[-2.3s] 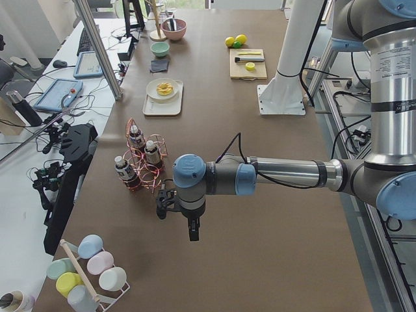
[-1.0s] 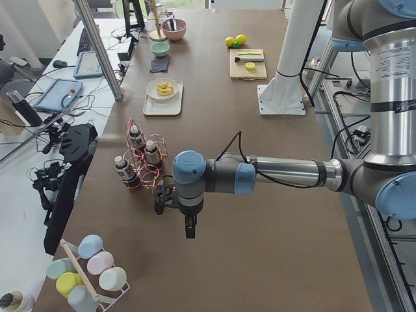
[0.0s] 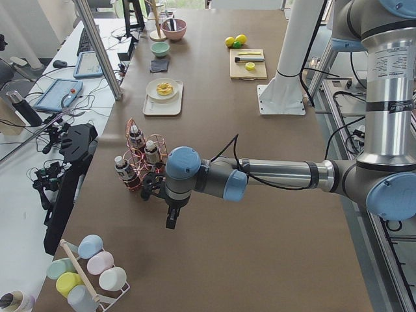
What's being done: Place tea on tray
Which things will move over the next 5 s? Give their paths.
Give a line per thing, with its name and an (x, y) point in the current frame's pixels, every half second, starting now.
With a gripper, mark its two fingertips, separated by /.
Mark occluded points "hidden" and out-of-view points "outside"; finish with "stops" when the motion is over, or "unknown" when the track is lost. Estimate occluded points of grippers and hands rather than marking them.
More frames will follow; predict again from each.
robot's left gripper: (172, 225)/(178, 201) (165, 215)/(174, 192) (154, 195)/(166, 174) (149, 172)/(158, 152) (149, 159)/(156, 140) (149, 154)/(156, 137) (151, 153)/(158, 139) (149, 150)/(155, 138) (148, 149)/(154, 138) (147, 149)/(152, 140) (147, 146)/(150, 140)
robot's right gripper: (207, 7)/(204, 2) (208, 9)/(205, 4) (199, 10)/(196, 4) (195, 19)/(192, 14) (193, 32)/(189, 27) (193, 42)/(190, 37) stops

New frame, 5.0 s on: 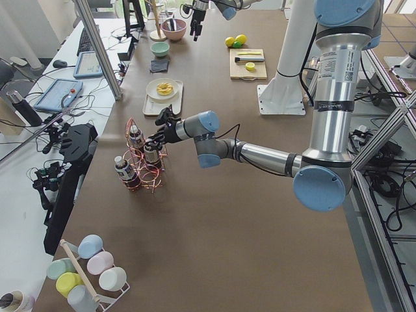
tea bottle with white cap: (152, 156) (150, 149) (147, 142) (153, 128) (160, 113) (169, 99) (187, 91) (200, 87) (205, 87) (208, 89) (208, 91)
robot's left gripper: (146, 145)/(149, 140) (140, 144)/(143, 139) (137, 130)/(141, 124) (139, 117)/(142, 111) (143, 106)/(146, 100) (157, 87)/(159, 82) (183, 71)/(184, 67) (198, 73)/(199, 70) (204, 75)/(205, 71) stops

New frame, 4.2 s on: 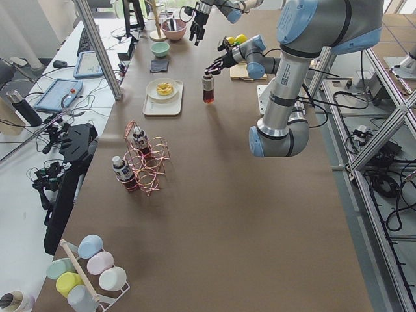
robot's left gripper: (205, 75)/(206, 72) (205, 77)/(206, 74) (205, 76)/(206, 71) (204, 71)/(209, 62) (194, 85)/(200, 74) (180, 115)/(188, 103) (173, 140)/(183, 128) (173, 142)/(183, 130) stops
robot's right gripper: (194, 47)/(189, 43) (195, 48)/(190, 43) (195, 48)/(190, 43) (196, 50)/(190, 45) (200, 57)/(194, 53) (209, 66)/(202, 60) (212, 71)/(205, 62) (213, 76)/(207, 67) (215, 78)/(208, 68) (211, 79)/(205, 70) (206, 80)/(201, 72)

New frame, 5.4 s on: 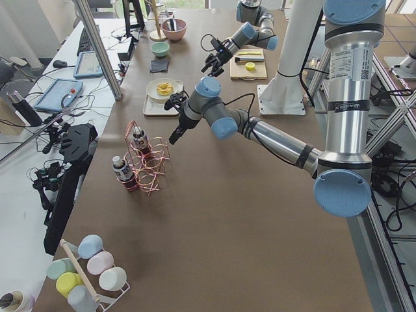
tea bottle with white cap: hidden hidden hidden hidden (172, 84) (168, 87) (163, 91) (160, 94) stops
robot's left gripper: (171, 144)/(182, 132) (171, 143)/(182, 131) (171, 143)/(182, 131) (172, 143)/(183, 129) (171, 158)/(182, 143) (169, 162)/(180, 146) (167, 161)/(179, 145) (167, 161)/(178, 145) (168, 162)/(179, 146) (165, 177)/(177, 158) (164, 209)/(177, 188)
robot's right gripper: (205, 80)/(201, 73) (206, 81)/(203, 75) (206, 80)/(204, 77) (197, 72)/(195, 69) (173, 69)/(172, 66) (154, 79)/(154, 75) (153, 82)/(153, 78) (155, 83)/(155, 79) (156, 80)/(154, 71) (168, 55)/(167, 48) (185, 21)/(184, 15)

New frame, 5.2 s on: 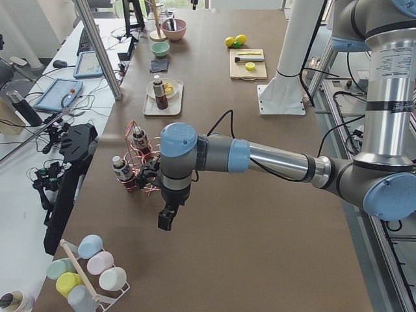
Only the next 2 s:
robot's left gripper: (167, 225)/(180, 202) (181, 268)/(192, 242) (199, 266)/(207, 239) (206, 269)/(212, 241) (203, 259)/(209, 233)
robot's right gripper: (191, 14)/(189, 8) (207, 6)/outside (210, 7)/(209, 1) stops

